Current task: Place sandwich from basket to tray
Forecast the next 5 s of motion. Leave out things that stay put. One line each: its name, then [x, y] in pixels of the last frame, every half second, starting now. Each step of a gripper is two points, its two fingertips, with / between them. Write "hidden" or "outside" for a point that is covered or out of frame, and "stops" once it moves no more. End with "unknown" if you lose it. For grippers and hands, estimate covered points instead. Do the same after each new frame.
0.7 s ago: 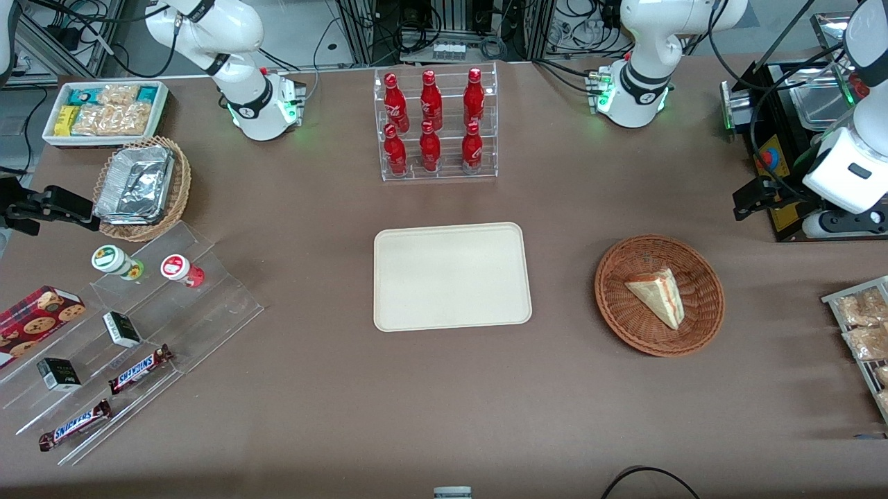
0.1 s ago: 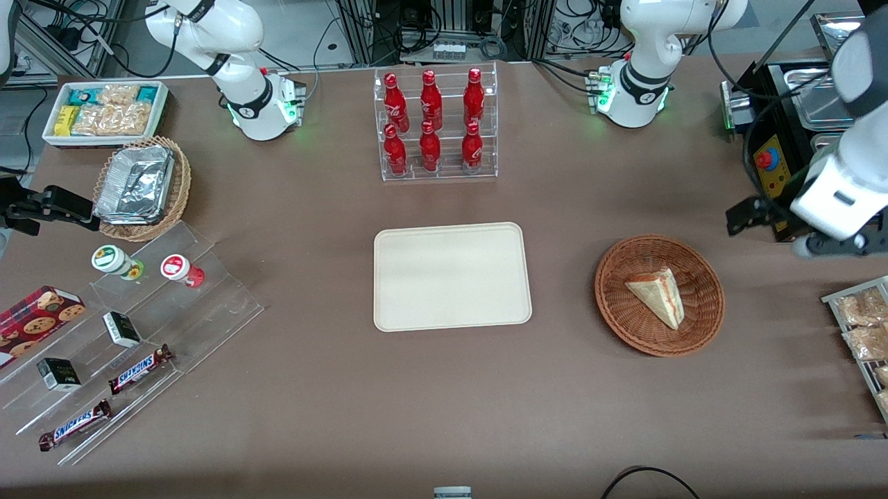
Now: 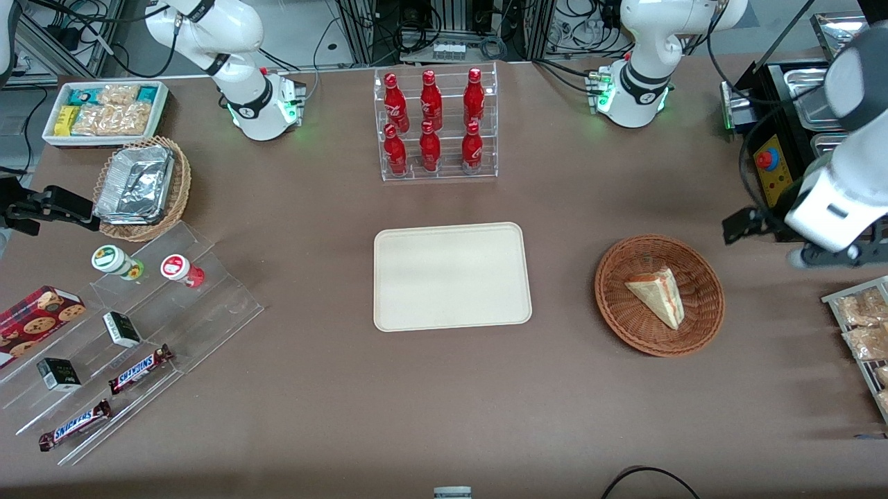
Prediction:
triangular sandwich: [659, 295] [659, 295] [659, 295] [659, 295] [659, 295] [660, 296] [663, 297] [634, 292] [555, 293] [486, 290] [451, 282]
gripper: [728, 239]/[782, 235] [698, 282]/[744, 271] [659, 297]/[695, 280] [649, 292]/[682, 275] [645, 291]/[677, 274] [644, 292]/[672, 277] [657, 290]/[667, 284] [646, 272]/[654, 269] [547, 266]/[555, 265] [476, 268]/[484, 268] [447, 261]/[454, 262]

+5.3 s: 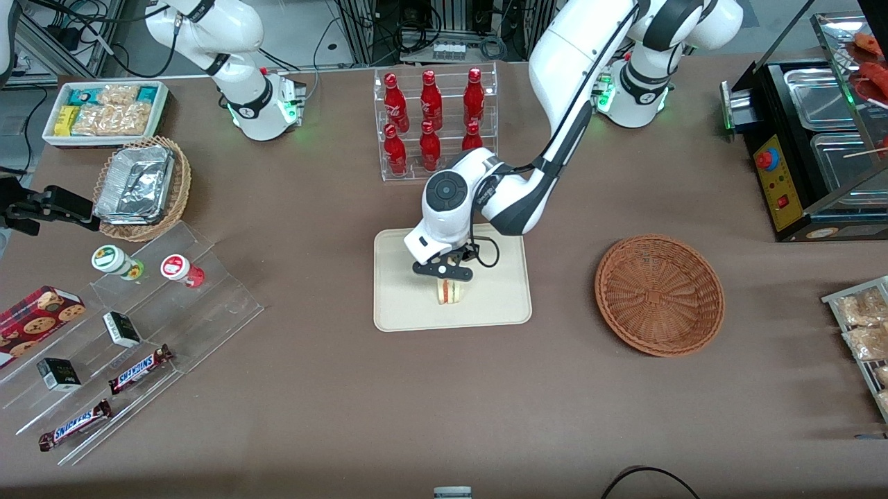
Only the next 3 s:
gripper: [444, 260]/[454, 261] [434, 259]/[470, 262] [491, 258]/[537, 253] [612, 252]/[663, 242] [691, 251]/[744, 244] [735, 212]/[789, 208] [733, 200]/[787, 196]

